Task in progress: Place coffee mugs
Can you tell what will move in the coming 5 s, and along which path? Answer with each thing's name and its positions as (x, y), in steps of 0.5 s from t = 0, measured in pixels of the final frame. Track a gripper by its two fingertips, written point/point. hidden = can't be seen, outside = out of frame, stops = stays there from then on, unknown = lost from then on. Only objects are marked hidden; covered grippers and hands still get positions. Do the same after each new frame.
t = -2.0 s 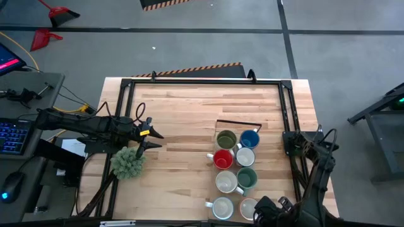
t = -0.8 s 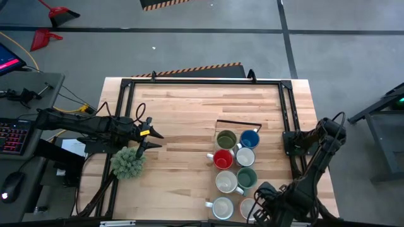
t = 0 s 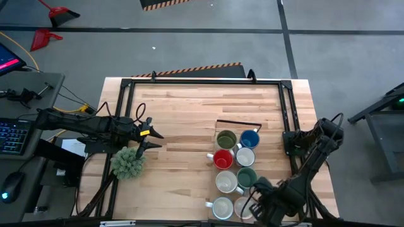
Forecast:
robot's right gripper: (262, 203)/(262, 203) (265, 181)/(265, 181) (257, 164)/(257, 164) (252, 165)/(252, 165) (254, 169)/(254, 169) (258, 164)/(258, 164) (254, 162)/(254, 162) (238, 170)/(238, 170) (216, 153)/(216, 153) (212, 144)/(212, 144) (214, 146)/(214, 146)

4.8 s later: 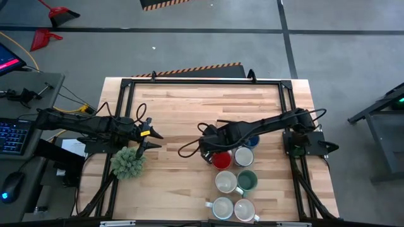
robot's right gripper: (214, 145)/(214, 145) (214, 147)/(214, 147) (216, 146)/(216, 146) (218, 145)/(218, 145) (211, 144)/(211, 144) (206, 165)/(206, 165) (209, 173)/(209, 173) (214, 168)/(214, 168) (214, 167)/(214, 167) (207, 174)/(207, 174) (221, 179)/(221, 179)

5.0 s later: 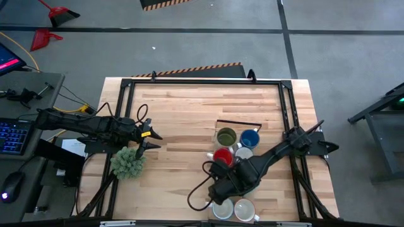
robot's right gripper: (221, 179)/(221, 179) (220, 182)/(220, 182) (216, 184)/(216, 184) (216, 185)/(216, 185) (220, 179)/(220, 179) (227, 167)/(227, 167) (224, 142)/(224, 142) (242, 139)/(242, 139) (260, 147)/(260, 147) (265, 156)/(265, 156) (260, 161)/(260, 161)

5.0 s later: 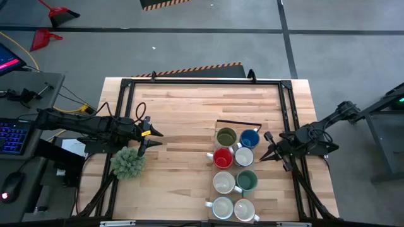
robot's left gripper: (163, 136)/(163, 143) (163, 136)/(163, 143) (163, 137)/(162, 143) (163, 137)/(162, 143) (163, 141)/(161, 148) (162, 141)/(159, 149) (163, 146)/(159, 153) (164, 139)/(162, 147) (163, 134)/(162, 142) (160, 127)/(160, 136) (161, 128)/(160, 136)

